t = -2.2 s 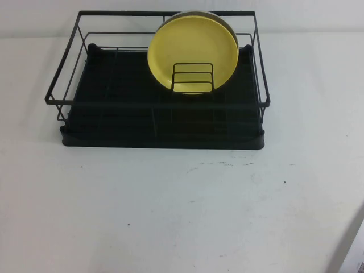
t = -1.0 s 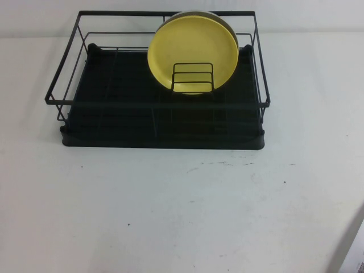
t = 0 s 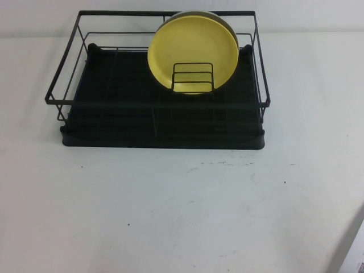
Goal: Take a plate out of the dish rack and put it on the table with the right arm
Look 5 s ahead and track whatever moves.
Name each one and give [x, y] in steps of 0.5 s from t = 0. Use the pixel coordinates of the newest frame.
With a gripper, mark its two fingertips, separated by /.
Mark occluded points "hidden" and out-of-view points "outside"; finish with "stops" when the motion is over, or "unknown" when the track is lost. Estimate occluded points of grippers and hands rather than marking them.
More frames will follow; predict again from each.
yellow plate: [193, 55] [193, 55] [193, 55] [193, 55] [193, 56] [193, 56] [194, 59] [194, 64] [193, 63] [191, 53] [198, 28]
black robot gripper: outside outside [257, 49]/[262, 69] [227, 38]/[235, 62] [219, 42]/[228, 67] [218, 43]/[226, 68] [216, 42]/[222, 68] [213, 41]/[218, 68] [213, 42]/[218, 69] [219, 38]/[220, 61] [224, 35]/[222, 52]

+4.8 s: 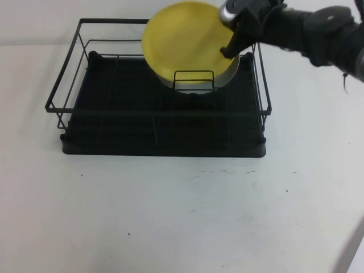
yellow plate: [189, 43] [210, 7] [211, 103] [201, 168] [200, 188] [199, 190] stops
black robot gripper: [224, 35]/[222, 52] outside [270, 72]/[264, 87] [247, 147]/[248, 162] [238, 168]/[243, 185] [237, 160]/[242, 182] [255, 147]/[261, 169] [334, 176]/[340, 191] outside outside outside

